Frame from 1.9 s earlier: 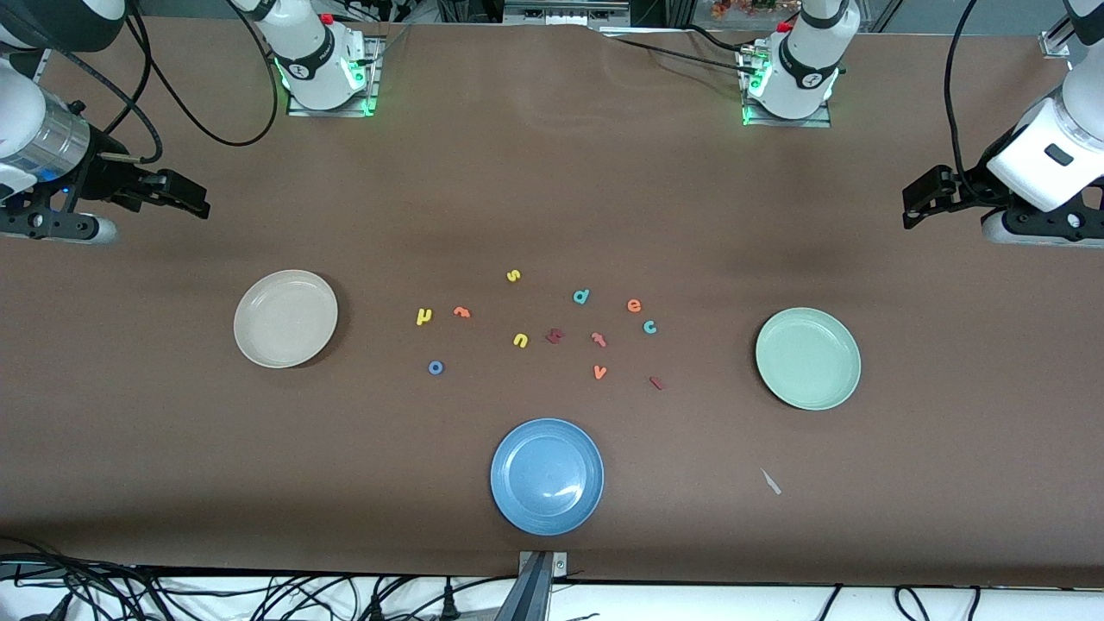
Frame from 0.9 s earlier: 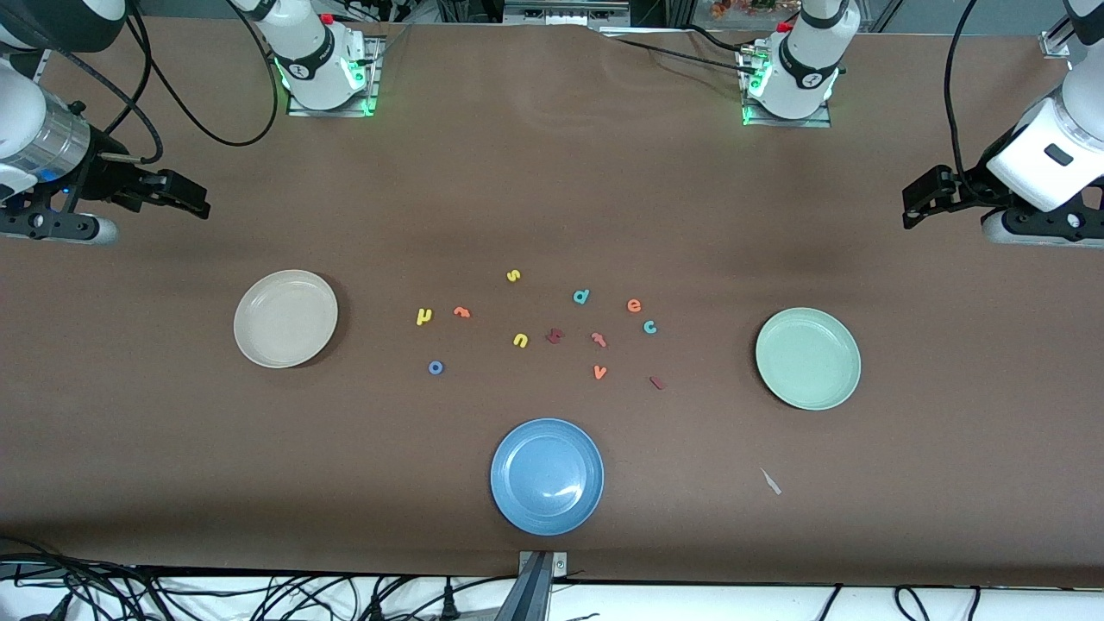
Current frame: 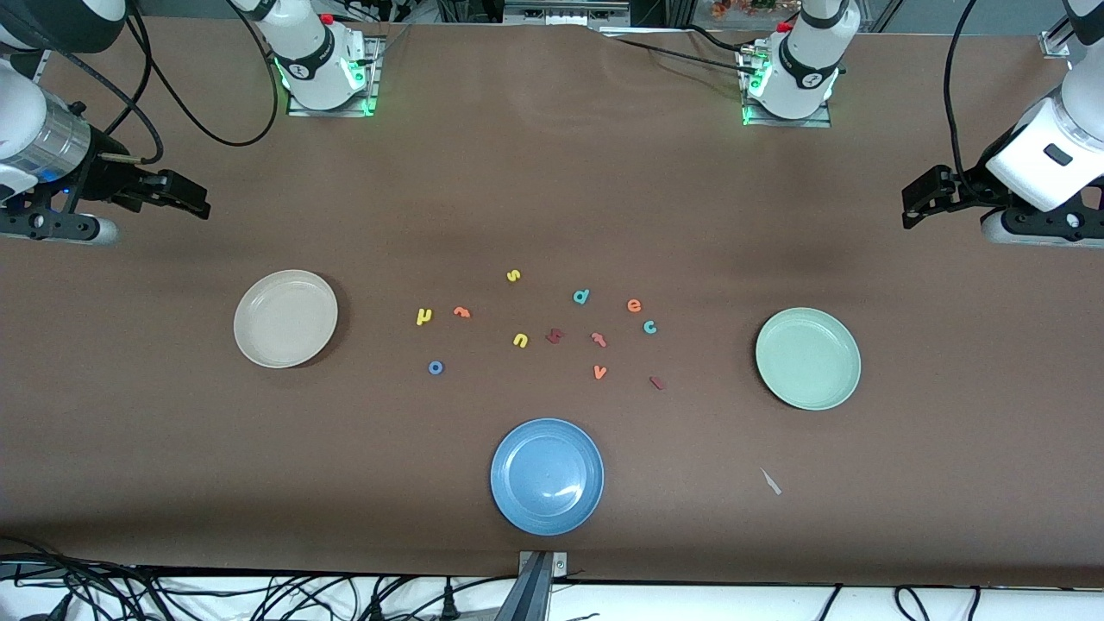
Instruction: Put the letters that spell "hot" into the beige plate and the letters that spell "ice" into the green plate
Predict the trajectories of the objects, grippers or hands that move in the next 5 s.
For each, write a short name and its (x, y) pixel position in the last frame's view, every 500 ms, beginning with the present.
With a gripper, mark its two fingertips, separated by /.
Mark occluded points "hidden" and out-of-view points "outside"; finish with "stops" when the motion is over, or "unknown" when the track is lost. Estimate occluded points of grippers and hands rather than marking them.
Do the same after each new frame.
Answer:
robot's left gripper: (907, 222)/(978, 226) (907, 222)/(978, 226) (906, 222)/(978, 226) (901, 221)/(972, 225) (831, 241)/(896, 250) (740, 315)/(798, 319) (675, 368)/(722, 353) (650, 387)/(678, 368) (643, 389)/(664, 374) stops
robot's right gripper: (144, 207)/(205, 213) (144, 207)/(205, 213) (144, 207)/(205, 213) (150, 211)/(211, 218) (219, 243)/(277, 251) (315, 290)/(365, 300) (372, 318)/(414, 331) (397, 312)/(437, 326) (408, 310)/(444, 321) (411, 314)/(437, 322) (416, 317)/(431, 321)

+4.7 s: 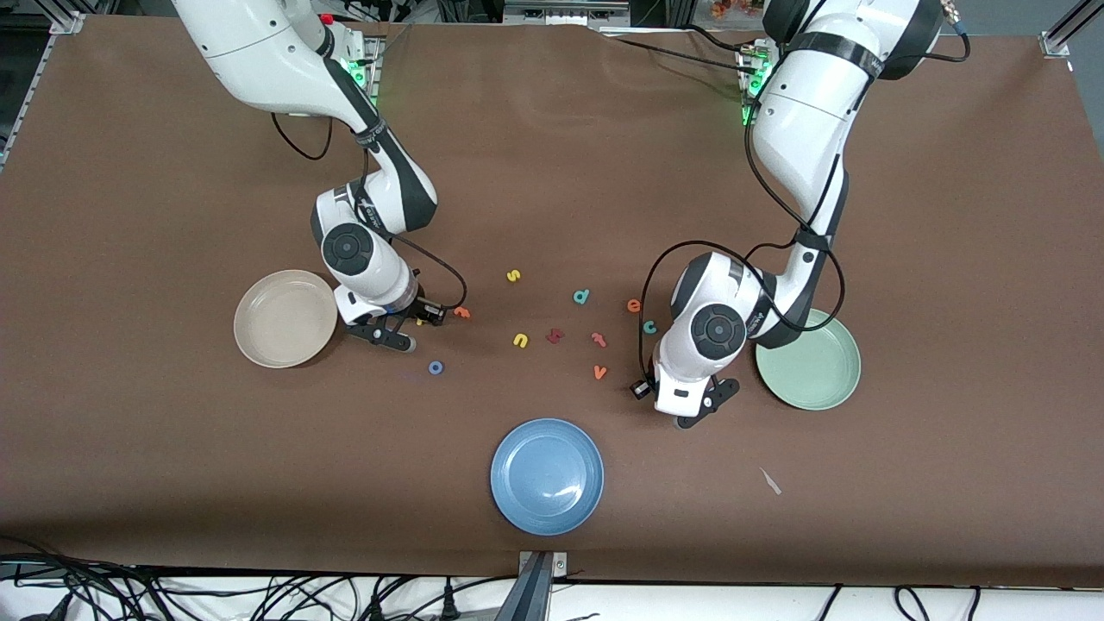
yellow letter h: (424, 316) (423, 316) (391, 325) (343, 319) (292, 312) hidden hidden (283, 309) stops
robot's left gripper: (646, 383)/(654, 378) (645, 388)/(663, 374) (660, 385)/(664, 383) (668, 383)/(670, 381) (744, 370)/(748, 369) (779, 357)/(782, 357) (756, 356)/(789, 356) (665, 337)/(711, 330) (631, 329)/(668, 321) (635, 327)/(665, 320) (643, 325)/(652, 322)
robot's right gripper: (413, 315)/(434, 322) (418, 318)/(429, 321) (396, 323)/(408, 327) (319, 313)/(332, 315) (273, 305)/(296, 307) (281, 310)/(325, 319) (344, 322)/(387, 335) (381, 343)/(425, 350) (392, 359)/(437, 363) (404, 363)/(447, 365) (413, 368)/(445, 368)

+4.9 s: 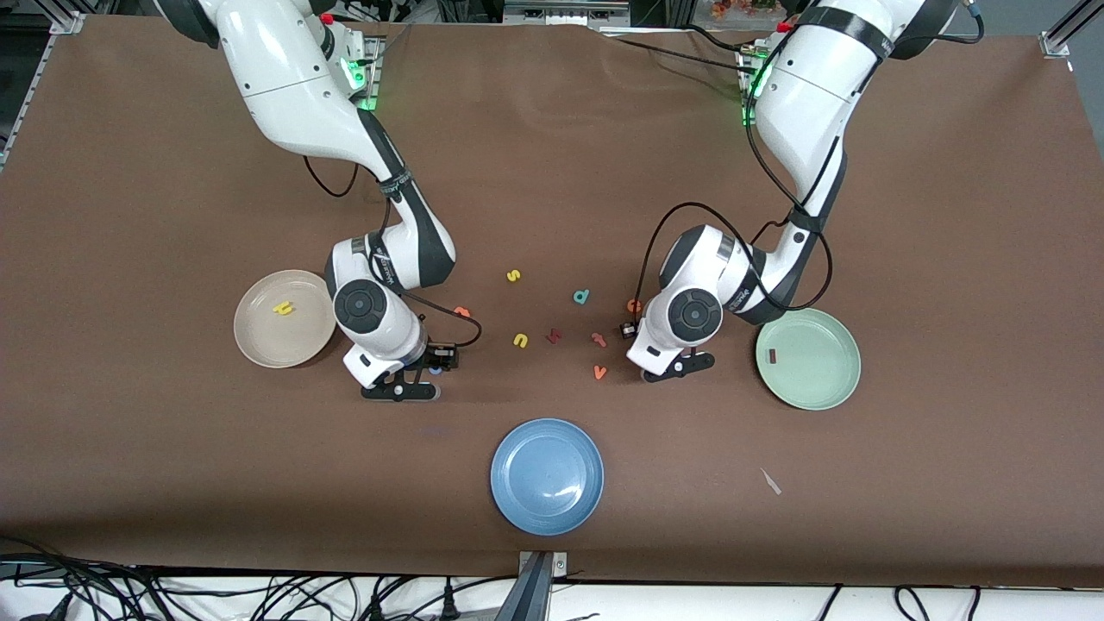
blue letter o: (436, 367) hidden hidden hidden hidden hidden hidden hidden (273, 317) stops
robot's left gripper: (641, 325)/(654, 322) (661, 333)/(670, 330) (737, 337)/(747, 335) (806, 342)/(816, 342) (788, 344)/(825, 346) (712, 325)/(759, 322) (634, 305)/(678, 295) (615, 312)/(649, 298) (622, 308)/(642, 300) (630, 307)/(641, 302) (705, 318)/(717, 315)
robot's right gripper: (412, 366)/(446, 367) (417, 370)/(444, 370) (422, 370)/(443, 371) (426, 371)/(439, 371) (429, 371)/(442, 371) (416, 370)/(430, 370) (366, 355)/(380, 354) (273, 320)/(287, 318) (279, 309)/(309, 307) (344, 302)/(390, 307) (400, 297)/(445, 290)

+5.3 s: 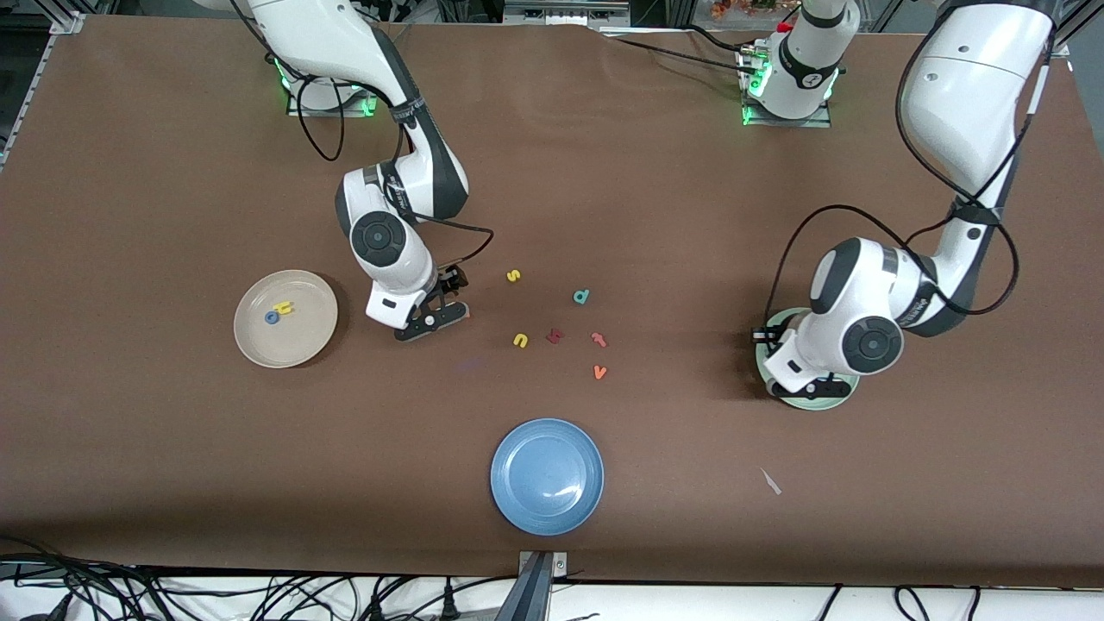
robot's left gripper: (764, 332)/(777, 332) (781, 334)/(808, 337) (778, 346)/(827, 352) (814, 311)/(877, 320) (874, 272)/(945, 276) (923, 251)/(992, 250) (919, 227)/(989, 234) (918, 225)/(987, 232) (911, 217)/(981, 225) stops
robot's right gripper: (410, 309)/(452, 292) (433, 315)/(471, 292) (435, 318)/(467, 296) (442, 322)/(469, 302) (450, 322)/(469, 308) (455, 320)/(465, 312) (461, 318)/(468, 313) (409, 321)/(416, 316) (322, 315)/(330, 311) (281, 311)/(308, 302) (280, 317)/(327, 313)

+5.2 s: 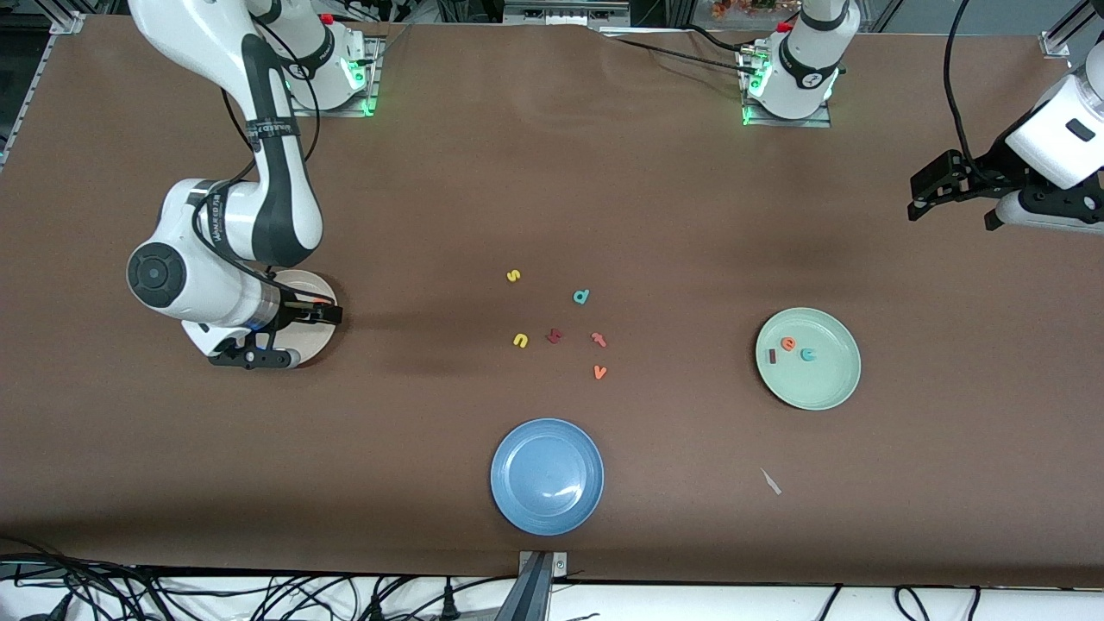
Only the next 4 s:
robot's right gripper: (287, 317)/(335, 319) (286, 315)/(333, 322) (187, 285)/(242, 288) (132, 205)/(195, 207) (110, 197)/(178, 200) (109, 174)/(175, 178) (113, 159)/(175, 163) (125, 170)/(187, 173) (120, 168)/(182, 172)

